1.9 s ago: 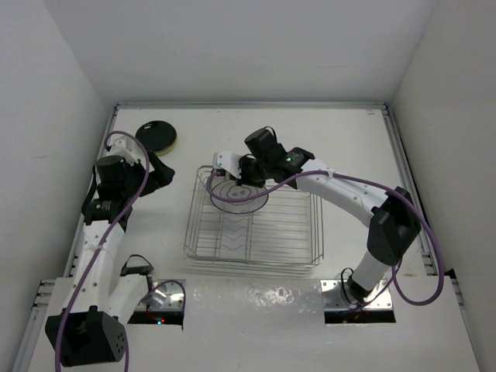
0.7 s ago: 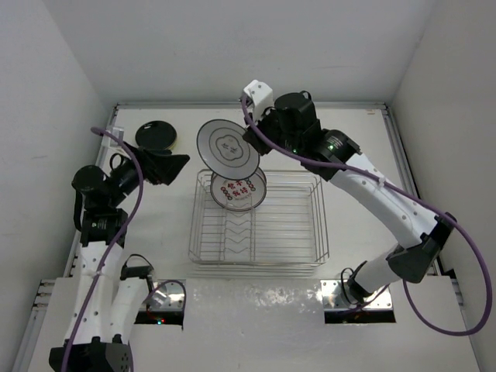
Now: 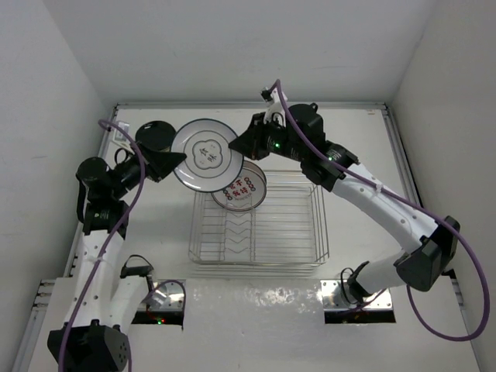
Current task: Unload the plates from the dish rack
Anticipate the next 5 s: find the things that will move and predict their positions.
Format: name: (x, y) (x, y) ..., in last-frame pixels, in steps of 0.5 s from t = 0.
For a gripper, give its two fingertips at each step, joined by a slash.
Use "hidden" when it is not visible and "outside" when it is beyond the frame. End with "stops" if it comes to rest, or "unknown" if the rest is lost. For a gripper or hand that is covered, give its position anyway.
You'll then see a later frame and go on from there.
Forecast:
white plate with dark outline pattern: (207, 155) (191, 126) (200, 119) (219, 132) (224, 136) stops
white plate with red characters: (238, 189) (238, 189) (238, 189) (238, 189) (238, 189) (238, 189) (238, 189) (238, 190) (237, 190) (237, 170) (225, 157)
robot's left gripper: (183, 153)/(183, 153) (168, 128)/(168, 128) (180, 114)/(180, 114) (202, 135)/(206, 131) (183, 132)/(200, 115) (145, 145)/(170, 136) (149, 179)/(175, 172) (151, 177)/(177, 171) (152, 177)/(177, 171) (164, 172)/(187, 170) (182, 159)/(198, 165)
robot's right gripper: (229, 143)/(230, 143) (260, 143)/(287, 140) (276, 163)/(303, 154) (276, 170)/(303, 159) (257, 180)/(274, 162) (248, 190)/(253, 167) (245, 186)/(247, 168) (247, 176)/(248, 172) (246, 172)/(246, 172) (250, 152)/(250, 152) (248, 139)/(248, 139)

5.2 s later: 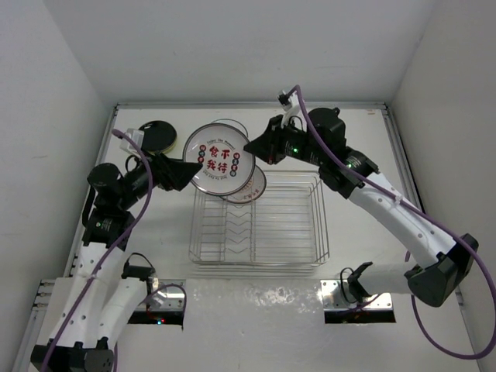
white plate with red characters: (219, 159) (213, 146) (199, 108) (208, 110) (214, 127) (224, 135) (225, 136) (225, 136) (225, 136) (225, 136) hidden
plate with orange sunburst: (239, 181) (239, 181) (239, 181) (239, 181) (239, 181) (239, 181) (239, 181) (239, 181) (239, 179) (239, 159) (232, 142)
robot's left gripper: (184, 160)/(197, 163) (194, 156)/(194, 156) (176, 110)/(176, 110) (194, 114)/(194, 114) (198, 128)/(202, 124) (191, 140)/(209, 127) (158, 122)/(181, 108) (157, 185)/(182, 178) (157, 180)/(182, 175) (159, 180)/(184, 175) (177, 156)/(196, 164)
robot's right gripper: (246, 145)/(246, 145) (238, 151)/(256, 143) (277, 149)/(304, 142) (286, 164)/(314, 156) (283, 169)/(310, 160) (266, 178)/(291, 165) (246, 176)/(258, 154) (245, 168)/(245, 164) (246, 165)/(246, 165) (248, 147)/(248, 147) (250, 129)/(250, 128)

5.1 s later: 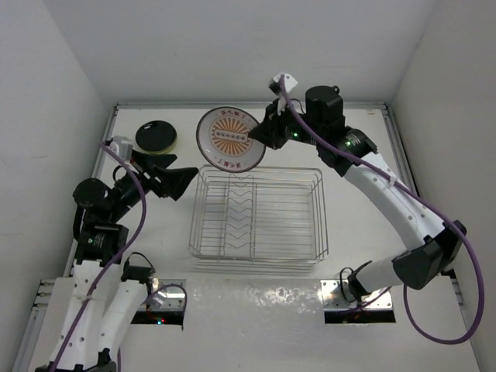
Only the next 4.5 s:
plate with orange sunburst: (231, 139) (221, 147) (218, 138) (203, 101) (212, 119) (223, 135) stops
robot's left gripper: (177, 154)/(195, 165) (190, 160)/(196, 163) (192, 146)/(192, 146) (181, 106)/(181, 106) (197, 126)/(197, 126) (202, 139)/(213, 129) (192, 138)/(210, 125) (136, 131)/(165, 118) (120, 185)/(149, 173) (115, 185)/(143, 171)
robot's right gripper: (250, 131)/(250, 131) (243, 143)/(243, 143) (239, 154)/(250, 147) (269, 166)/(290, 155) (287, 175)/(311, 162) (285, 178)/(309, 165) (287, 178)/(311, 166) (320, 179)/(351, 175) (356, 187)/(391, 188) (358, 192)/(393, 192)

